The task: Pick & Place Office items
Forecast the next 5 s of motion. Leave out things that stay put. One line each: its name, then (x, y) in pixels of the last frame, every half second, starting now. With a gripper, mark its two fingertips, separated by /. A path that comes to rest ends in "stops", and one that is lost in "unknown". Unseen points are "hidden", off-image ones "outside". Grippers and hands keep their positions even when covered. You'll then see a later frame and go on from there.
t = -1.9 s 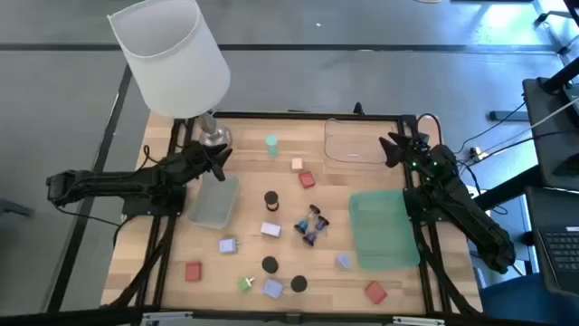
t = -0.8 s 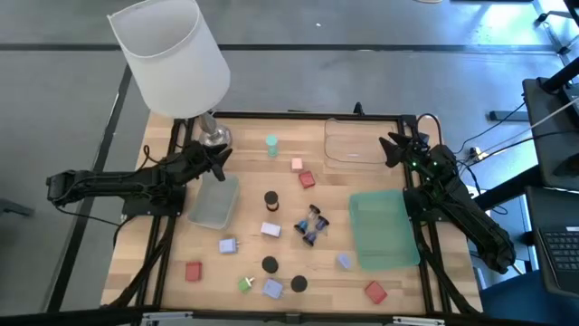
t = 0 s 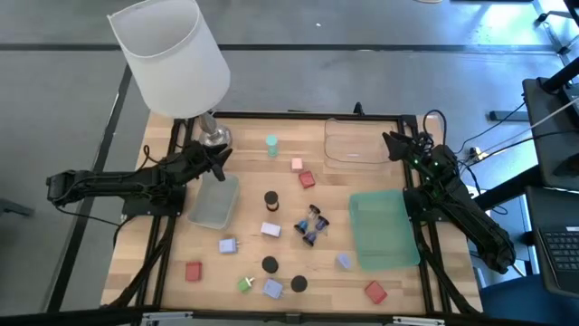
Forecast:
robot's right gripper: (383, 133)/(390, 132) (385, 132)/(389, 127) (383, 128)/(387, 124) (369, 117)/(377, 108) (336, 126)/(345, 114) (306, 152)/(310, 135) (298, 167)/(303, 151) (301, 171)/(312, 159) (306, 179)/(318, 169) (306, 173)/(321, 172) (303, 167)/(321, 165)

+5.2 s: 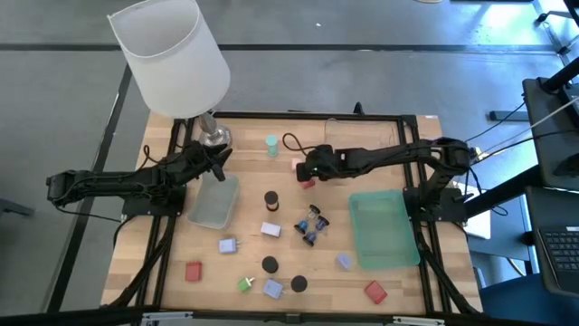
red charger plug: (307, 179) (307, 179) (307, 179) hidden hidden hidden (329, 176) (350, 179) hidden hidden hidden
robot's right gripper: (301, 173)/(320, 172) (297, 176)/(317, 172) (297, 182)/(316, 177) (298, 185)/(315, 177) (301, 183)/(311, 179) (299, 180)/(309, 175) (328, 183)/(339, 176) (369, 191)/(380, 188) (382, 204)/(395, 202) (382, 211)/(394, 212) (380, 211)/(393, 214)

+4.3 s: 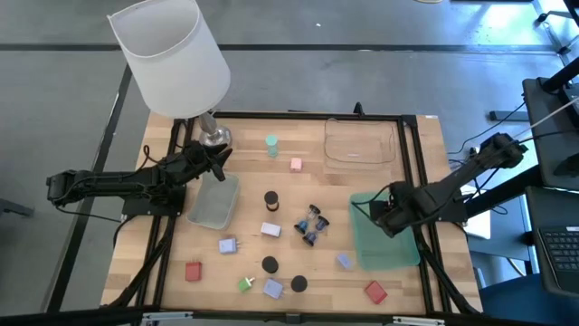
robot's right gripper: (383, 211)/(395, 211) (381, 212)/(394, 215) (379, 211)/(395, 215) (372, 217)/(394, 221) (348, 232)/(371, 232) (332, 243)/(353, 231) (331, 258)/(350, 244) (331, 266)/(349, 252) (333, 265)/(347, 254) (337, 261)/(342, 256) (360, 221)/(367, 219)

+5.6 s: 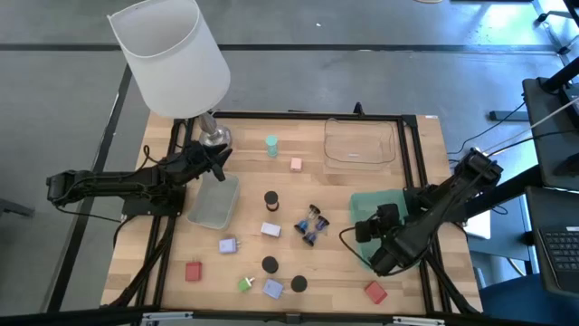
robot's right gripper: (371, 220)/(379, 219) (363, 218)/(371, 216) (358, 218)/(375, 215) (349, 218)/(366, 204) (384, 218)/(385, 197) (393, 234)/(384, 209) (389, 229)/(377, 206) (383, 233)/(372, 212) stops

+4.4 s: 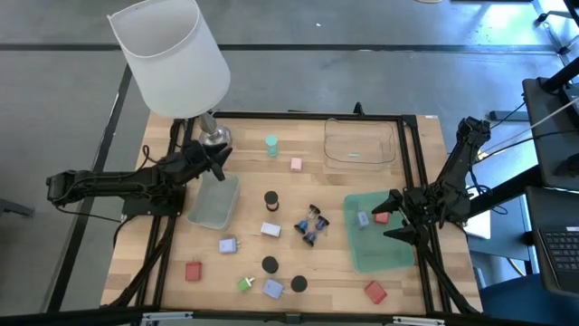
robot's left gripper: (228, 144)/(233, 148) (227, 139)/(226, 140) (233, 147)/(233, 147) (255, 151)/(258, 150) (279, 171)/(285, 170) (280, 178)/(288, 178) (265, 185)/(283, 186) (259, 189)/(283, 190) (259, 198)/(282, 199) (261, 195)/(281, 196) (265, 196)/(276, 196)

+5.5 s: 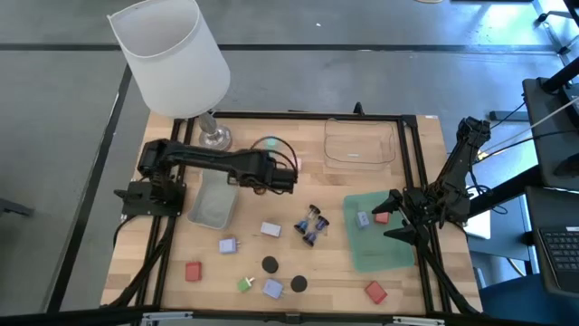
black-capped sand timer: (259, 185) (217, 173) (209, 183) (207, 188) hidden hidden hidden hidden (212, 183) stops
robot's left gripper: (254, 178)/(266, 179) (222, 168)/(235, 169) (199, 180)/(211, 176) (199, 182)/(211, 179) (201, 179)/(212, 174) (201, 180)/(215, 174) (204, 174)/(222, 167) (217, 172)/(238, 163) (246, 171)/(267, 165) (262, 166)/(284, 161) (257, 146)/(280, 143)

